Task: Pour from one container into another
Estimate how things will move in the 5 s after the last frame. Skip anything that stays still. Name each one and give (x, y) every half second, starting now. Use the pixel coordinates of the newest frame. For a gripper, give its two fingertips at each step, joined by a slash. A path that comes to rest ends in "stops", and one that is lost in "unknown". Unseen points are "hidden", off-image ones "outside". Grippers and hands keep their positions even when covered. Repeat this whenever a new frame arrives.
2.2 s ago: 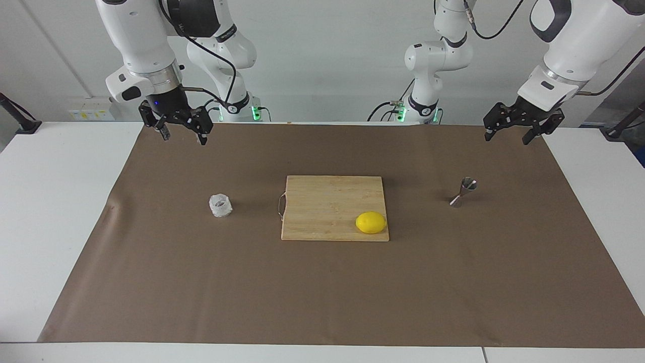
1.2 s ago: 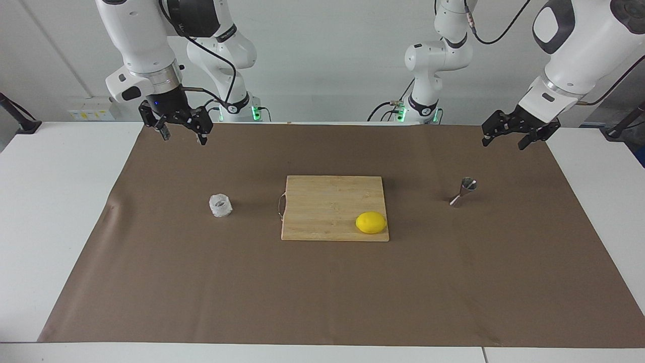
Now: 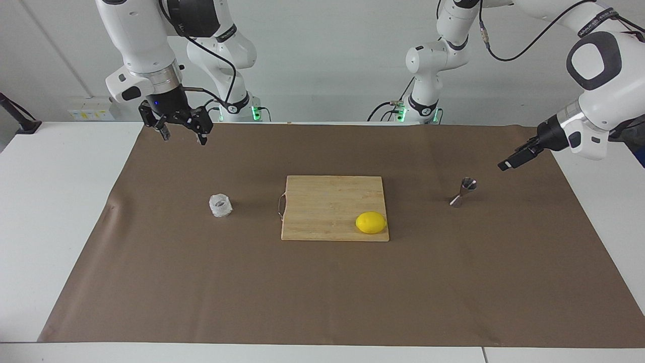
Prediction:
robot's left gripper: (503, 168)/(518, 153) (508, 178)/(512, 156) (509, 188)/(508, 163) (503, 197)/(501, 172) (494, 209)/(492, 184) (487, 208)/(485, 184) (478, 206)/(476, 183) (470, 202)/(469, 180) (466, 199)/(465, 177) (465, 196)/(464, 174) (462, 193)/(462, 176)

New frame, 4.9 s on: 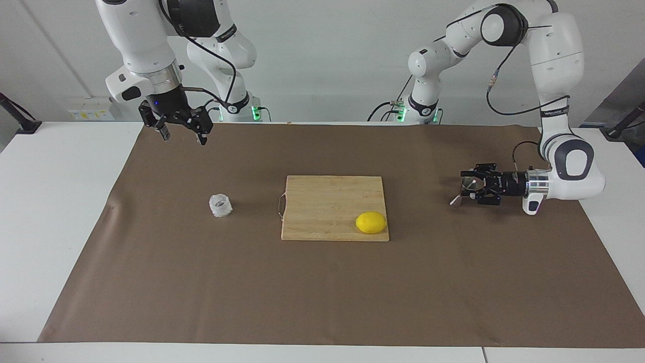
metal jigger: (463, 192) (463, 192) (462, 190) (452, 188) (421, 186) (374, 185) (340, 185) (326, 185) (321, 187) stops
robot's left gripper: (463, 194)/(462, 175) (461, 190)/(460, 178) (460, 189)/(460, 179) (453, 186)/(453, 175) (417, 185)/(418, 173) (361, 185)/(362, 174) (334, 186)/(335, 174) (318, 187)/(319, 175) (313, 190)/(315, 177) stops

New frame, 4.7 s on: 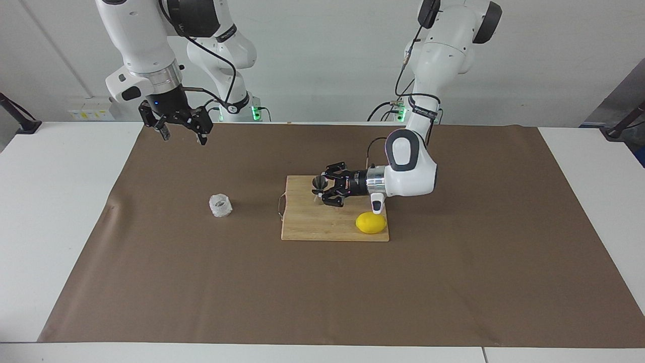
robot's left gripper: (312, 193)/(314, 181) (313, 195)/(316, 179) (316, 200)/(320, 175) (318, 196)/(325, 172) (325, 195)/(334, 171) (360, 203)/(370, 179) (397, 214)/(410, 192) (439, 211)/(461, 196) (474, 180)/(502, 173) (504, 144)/(538, 141) (496, 151)/(531, 152)
robot's right gripper: (169, 138)/(203, 142) (169, 138)/(203, 142) (169, 138)/(203, 142) (170, 137)/(204, 141) (169, 138)/(204, 138) (176, 156)/(208, 142) (190, 177)/(212, 156) (192, 193)/(206, 169) (198, 209)/(206, 185) (207, 215)/(213, 193) (211, 218)/(216, 196)

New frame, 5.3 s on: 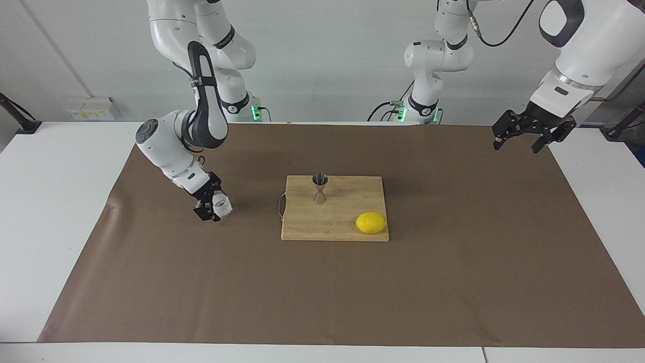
small clear glass: (221, 206) (221, 206) (221, 207) (228, 208) (235, 203) (246, 194) (259, 186) (269, 182) (281, 179) (294, 179) (303, 176)
robot's left gripper: (499, 146)/(535, 149) (499, 147)/(534, 150) (498, 146)/(534, 149) (496, 144)/(532, 146) (496, 144)/(531, 147) (490, 160)/(525, 163) (492, 157)/(526, 160) (494, 154)/(528, 156) (498, 152)/(532, 154) stops
robot's right gripper: (218, 220)/(223, 198) (222, 217)/(225, 204) (223, 216)/(225, 204) (229, 219)/(231, 207) (235, 214)/(236, 201) (249, 205)/(250, 192) (261, 196)/(262, 183) (270, 192)/(271, 178) (284, 189)/(283, 175) (297, 190)/(295, 176) (304, 188)/(301, 175)

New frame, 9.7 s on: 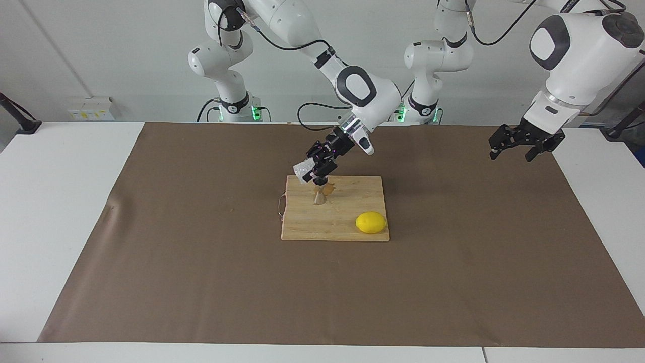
small clear glass: (306, 170) (307, 171) (309, 173) (309, 173) (310, 173) (310, 173) (302, 172) (282, 175) (263, 187) (246, 198) (233, 206)
robot's right gripper: (304, 181)/(300, 172) (305, 182)/(301, 174) (306, 182)/(302, 175) (307, 183)/(302, 176) (308, 182)/(303, 175) (309, 183)/(304, 176) (301, 182)/(299, 174) (281, 184)/(283, 174) (259, 193)/(263, 180) (247, 210)/(250, 196) (232, 216)/(234, 203)

